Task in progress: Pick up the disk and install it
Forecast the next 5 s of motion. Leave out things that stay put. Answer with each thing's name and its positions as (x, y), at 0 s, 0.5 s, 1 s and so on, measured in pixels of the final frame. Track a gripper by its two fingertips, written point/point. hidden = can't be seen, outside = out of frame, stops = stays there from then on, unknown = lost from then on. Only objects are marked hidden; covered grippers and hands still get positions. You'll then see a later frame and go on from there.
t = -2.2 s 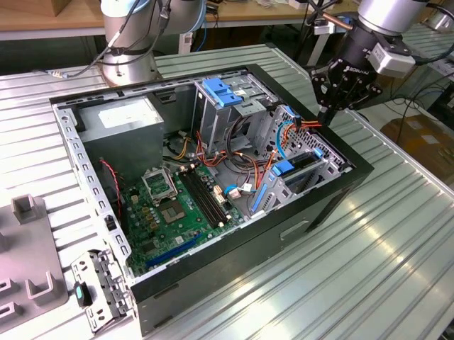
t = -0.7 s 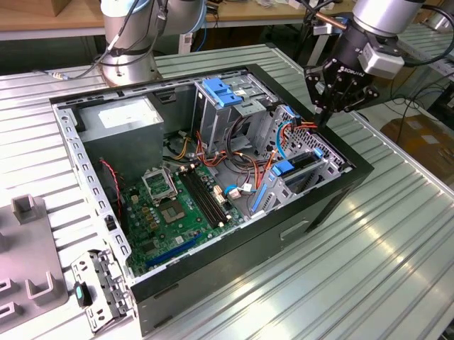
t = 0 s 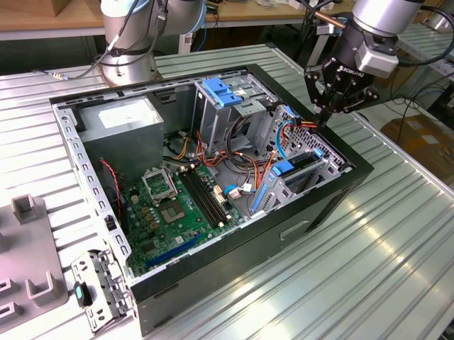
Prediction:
gripper: (317, 120)/(320, 121) (316, 120)/(320, 121) (315, 121)/(318, 122) (315, 121)/(318, 122) (315, 121)/(318, 122) (315, 121)/(318, 123) (313, 122)/(316, 124) (309, 124)/(312, 125) stops

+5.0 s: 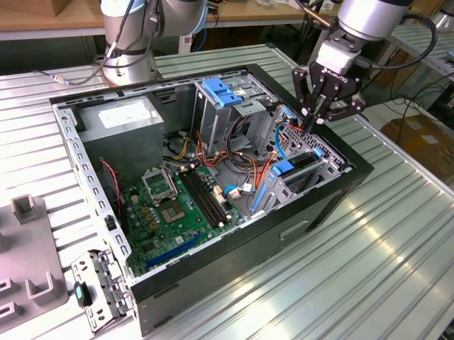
red and orange power cable: (292, 130) (291, 130) (291, 131) (291, 132) (292, 133) (292, 135) (292, 137) stops
gripper: (307, 125)/(310, 127) (307, 126)/(309, 128) (306, 127)/(309, 129) (306, 127)/(309, 129) (309, 131)/(312, 133) (308, 134)/(310, 137) (308, 137)/(310, 140) (311, 142)/(314, 145) (310, 144)/(312, 146) stops

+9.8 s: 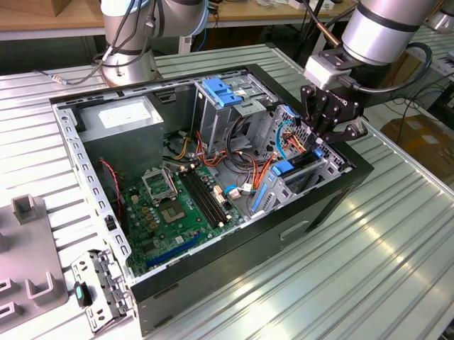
gripper: (312, 145)/(312, 146) (312, 145)/(312, 146) (312, 145)/(312, 146) (311, 146)/(311, 146) (306, 148)/(307, 148) (304, 149)/(304, 149) (308, 140)/(309, 141) (310, 137)/(310, 137) (307, 136)/(308, 136) (307, 131)/(308, 131) (308, 130)/(308, 130)

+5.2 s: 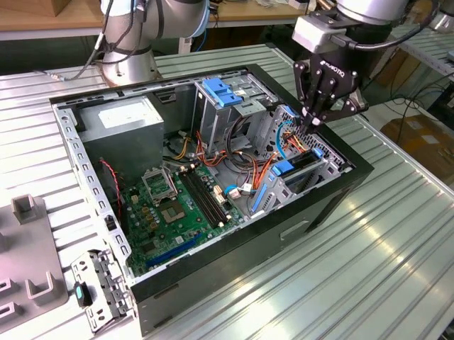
gripper: (308, 130)/(308, 130) (310, 130)/(310, 130) (313, 130)/(313, 131) (316, 130)/(316, 130) (317, 129)/(317, 129) (317, 129)/(317, 129) (317, 129)/(317, 129) (317, 129)/(317, 129) (310, 122)/(310, 122) (305, 118)/(305, 118) (302, 117)/(302, 117)

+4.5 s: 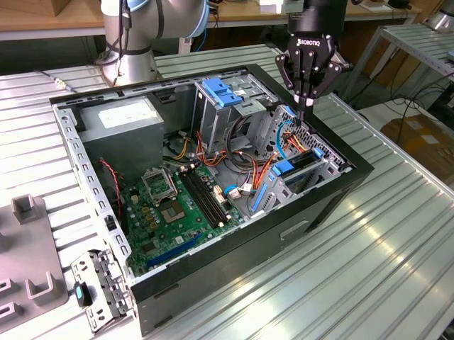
gripper: (305, 118)/(305, 118) (302, 117)/(302, 117) (298, 114)/(299, 114) (295, 115)/(301, 117) (293, 120)/(299, 122) (292, 123)/(298, 125) (294, 124)/(297, 125) (296, 127)/(299, 128) (293, 130)/(296, 131) (290, 131)/(293, 133) (291, 133)/(294, 135)

